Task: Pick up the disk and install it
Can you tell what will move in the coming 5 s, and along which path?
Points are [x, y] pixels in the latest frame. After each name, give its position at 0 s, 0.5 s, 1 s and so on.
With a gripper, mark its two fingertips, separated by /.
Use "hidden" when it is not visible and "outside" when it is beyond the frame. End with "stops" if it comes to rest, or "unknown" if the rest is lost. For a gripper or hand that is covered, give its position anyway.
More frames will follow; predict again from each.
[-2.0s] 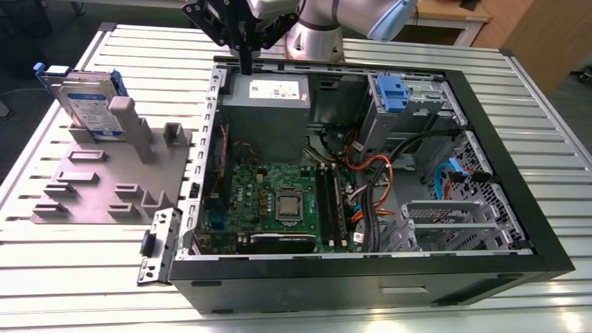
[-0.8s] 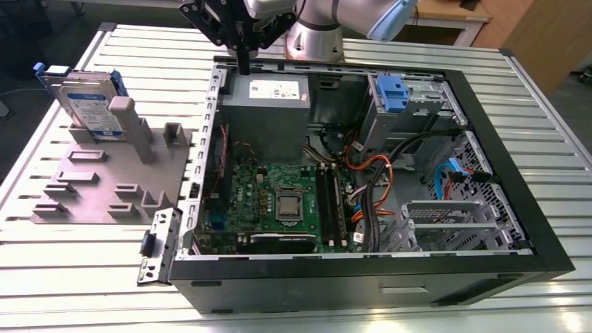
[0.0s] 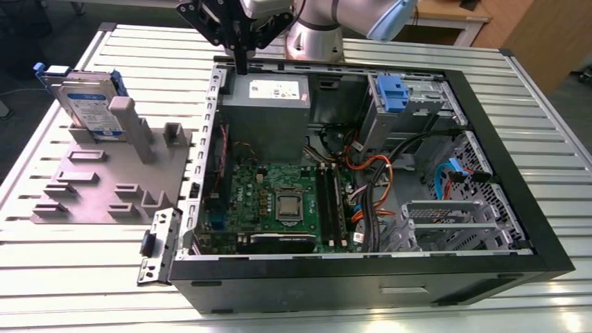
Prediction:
black robot gripper: [240, 74]/[245, 74] [238, 74]/[244, 74] [237, 74]/[243, 74] [236, 74]/[242, 74] [235, 74]/[240, 74] [234, 74]/[239, 74] [232, 73]/[238, 73] [231, 73]/[236, 73] [226, 73]/[232, 73] [222, 73]/[228, 73] [221, 73]/[226, 73]

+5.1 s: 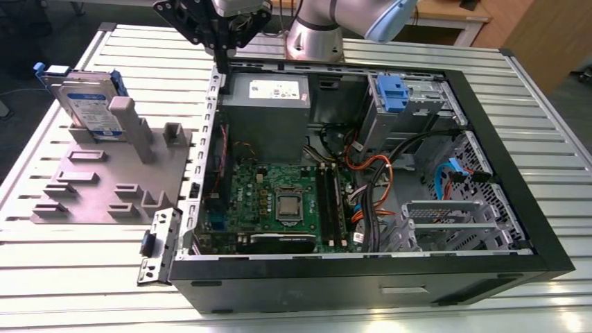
black robot gripper: [220, 73]/[226, 73] [220, 73]/[225, 73] [218, 73]/[223, 73] [215, 72]/[220, 72] [211, 72]/[216, 72] [207, 72]/[213, 72] [206, 72]/[211, 72] [204, 72]/[210, 72] stops

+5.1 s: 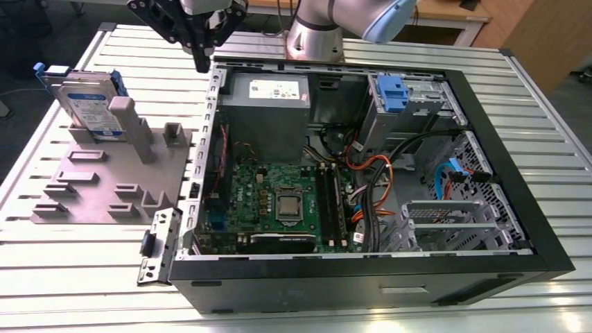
black robot gripper: [200, 71]/[205, 71] [197, 71]/[203, 71] [195, 71]/[200, 71] [193, 71]/[199, 71] [193, 71]/[198, 71] [189, 71]/[195, 71] [185, 70]/[190, 70] [180, 69]/[186, 69] [178, 69]/[184, 69] stops

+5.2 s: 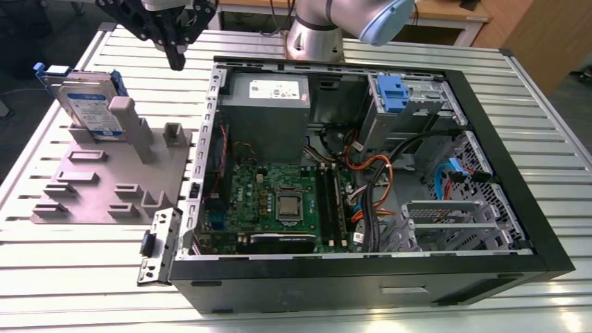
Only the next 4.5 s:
black robot gripper: [174, 69]/[179, 69] [169, 69]/[175, 69] [165, 69]/[170, 69] [161, 68]/[166, 68] stops

